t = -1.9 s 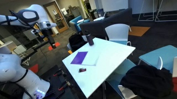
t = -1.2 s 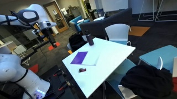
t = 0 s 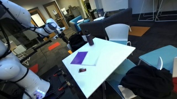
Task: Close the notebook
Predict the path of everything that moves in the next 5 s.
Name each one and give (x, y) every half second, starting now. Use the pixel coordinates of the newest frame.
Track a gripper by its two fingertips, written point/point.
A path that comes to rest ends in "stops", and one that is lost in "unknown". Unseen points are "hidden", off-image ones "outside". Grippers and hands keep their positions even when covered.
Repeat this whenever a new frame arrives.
gripper: (70, 43)/(68, 43) (71, 44)/(68, 43) (75, 46)/(72, 45) (77, 49)/(74, 48) (79, 50)/(76, 49) (80, 51)/(77, 49) (80, 51)/(77, 50) (80, 52)/(77, 51) (80, 52)/(78, 51) (80, 51)/(79, 51) (79, 51)/(79, 51)

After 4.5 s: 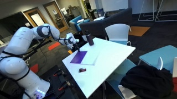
purple notebook: (85, 58) (85, 58) (85, 58) (85, 57) (84, 57) (84, 57) (84, 56) (85, 58) (86, 59) (87, 60) (88, 60)
gripper: (80, 51)/(79, 51) (79, 51)/(79, 51) (79, 50)/(78, 50) (80, 47)/(80, 47) (81, 46)/(81, 46) (81, 46)/(81, 46) (83, 45)/(83, 45) (85, 46)/(85, 46) (87, 48)/(87, 48) (86, 48)/(86, 48) (88, 47)/(88, 47)

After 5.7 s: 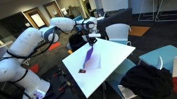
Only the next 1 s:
gripper: (92, 46)/(92, 46) (95, 47)/(92, 47) (96, 44)/(89, 44)

